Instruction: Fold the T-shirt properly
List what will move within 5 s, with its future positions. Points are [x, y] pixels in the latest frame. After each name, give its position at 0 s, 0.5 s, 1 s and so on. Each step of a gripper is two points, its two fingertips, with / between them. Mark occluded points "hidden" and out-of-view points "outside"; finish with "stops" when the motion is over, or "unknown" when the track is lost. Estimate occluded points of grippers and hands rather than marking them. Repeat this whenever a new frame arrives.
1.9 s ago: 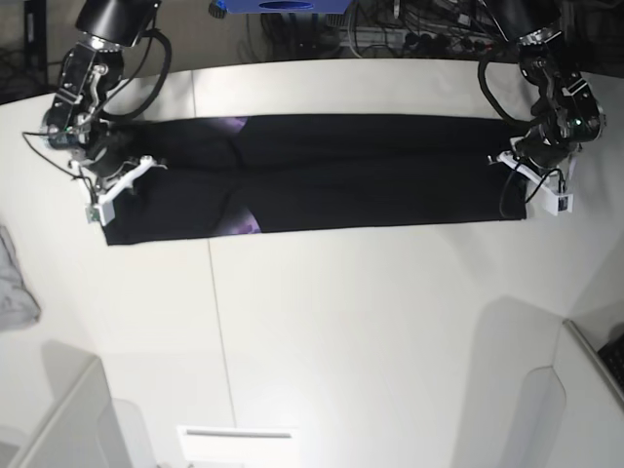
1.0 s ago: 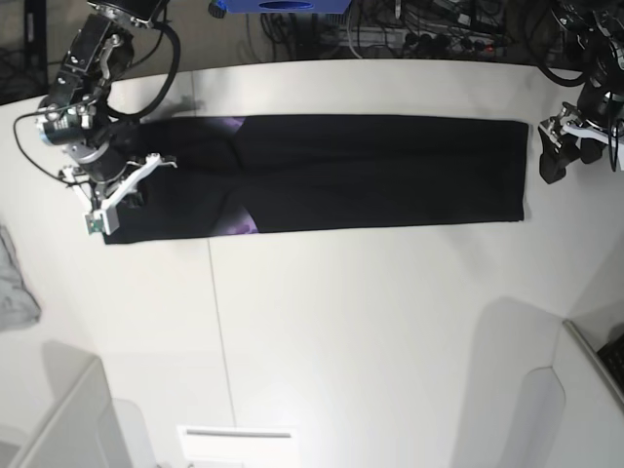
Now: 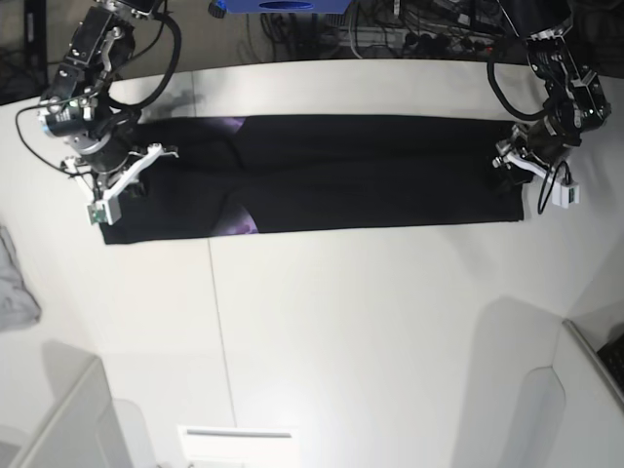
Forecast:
black printed T-shirt: [314, 175] [314, 173] [309, 174] [303, 175] [291, 175] [281, 176] [274, 176] [272, 176] stops
robot's left gripper: [512, 180]/[490, 187] [508, 175]/[506, 176] [503, 185]/[500, 185] [463, 183]/[461, 182] [417, 183]/[413, 182] [358, 191]/[355, 190] [322, 188]/[319, 186] [315, 194]/[312, 193] [304, 191]/[301, 190] [312, 194]/[292, 187] [306, 210]/[278, 200]

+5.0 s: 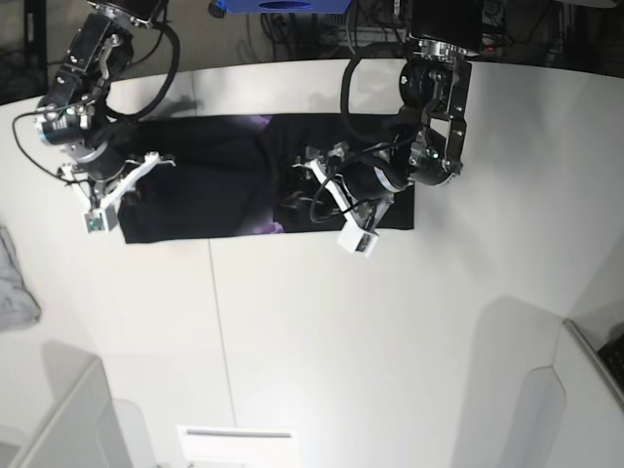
black printed T-shirt: [268, 176] [268, 176] [268, 176] [269, 177] [269, 180] [258, 186] [266, 188] [280, 187] [288, 186] [300, 184] [306, 182]
robot's left gripper: [306, 210]/[278, 200] [438, 194]/[438, 194] [470, 160]/[470, 160] [432, 170]/[432, 170] [402, 175]/[402, 175] [362, 184]/[362, 184] [362, 183]/[362, 183] [362, 183]/[362, 183] [362, 183]/[362, 183] [362, 183]/[362, 183] [371, 183]/[371, 183]
robot's right gripper: [139, 208]/[138, 208] [135, 215]/[105, 205] [146, 205]/[121, 191] [165, 200]/[139, 189] [150, 199]/[147, 197] [147, 218]/[144, 216] [193, 226]/[189, 226] [231, 211]/[227, 211] [254, 211]/[250, 211] [291, 198]/[288, 198] [312, 187]/[308, 188]

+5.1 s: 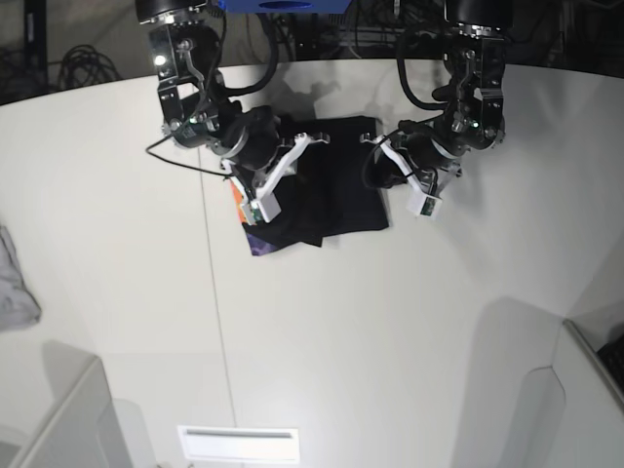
robot's left gripper: [376, 184]/[376, 184] [379, 175]/[379, 175] [470, 150]/[470, 150] [494, 148]/[494, 148] [494, 148]/[494, 148] [510, 145]/[509, 145] [465, 151]/[465, 151] [449, 163]/[447, 163] [389, 186]/[354, 172] [384, 183]/[352, 175] [387, 191]/[360, 184]
robot's right gripper: [315, 186]/[312, 187] [325, 185]/[306, 187] [332, 198]/[304, 202] [361, 199]/[334, 204] [429, 190]/[400, 204] [344, 202]/[341, 203] [362, 209]/[362, 209] [337, 233]/[337, 233] [267, 222]/[266, 222] [249, 219]/[249, 219] [251, 221]/[251, 221]

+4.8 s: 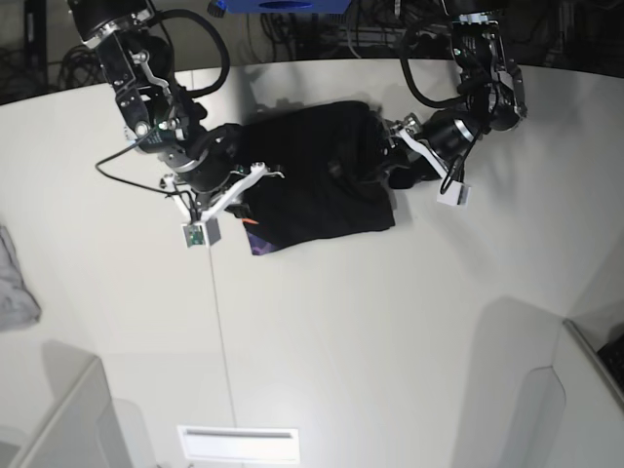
black printed T-shirt: [310, 175] [312, 175] [314, 175] [318, 174] [328, 165] [330, 160] [316, 161] [299, 149] [300, 156] [301, 163] [302, 166]
robot's left gripper: [387, 189]/[359, 180] [393, 194]/[364, 192] [371, 192]/[363, 192] [363, 198]/[359, 196] [357, 207]/[354, 203] [342, 216]/[342, 209] [304, 212]/[304, 206] [283, 201]/[284, 195] [282, 212]/[283, 206] [276, 261]/[285, 214] [267, 328]/[264, 275]
robot's right gripper: [251, 221]/[251, 221] [251, 221]/[251, 221] [246, 219]/[246, 219] [210, 213]/[210, 213] [195, 180]/[195, 180] [161, 158]/[161, 158] [172, 155]/[172, 155] stops

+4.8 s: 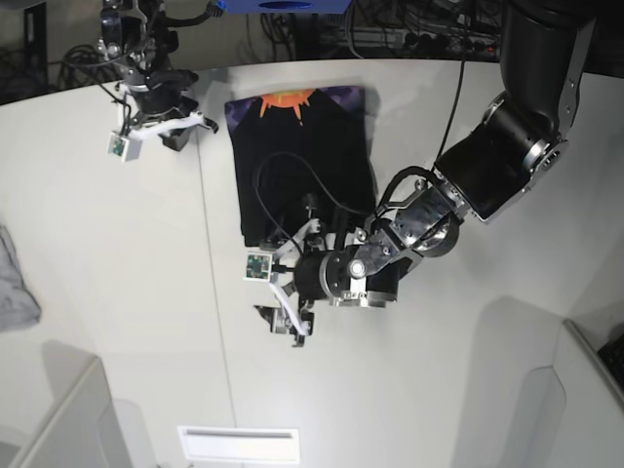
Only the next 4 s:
robot's left gripper: [259, 304]/[263, 253] [328, 299]/[328, 299] [400, 192]/[400, 191] [415, 95]/[414, 95] [415, 27]/[414, 27] outside outside outside [396, 5]/[395, 5]
robot's right gripper: [175, 154]/[174, 154] [160, 153]/[159, 153] [142, 138]/[142, 137] [118, 83]/[118, 83] [136, 10]/[136, 10] outside outside outside outside

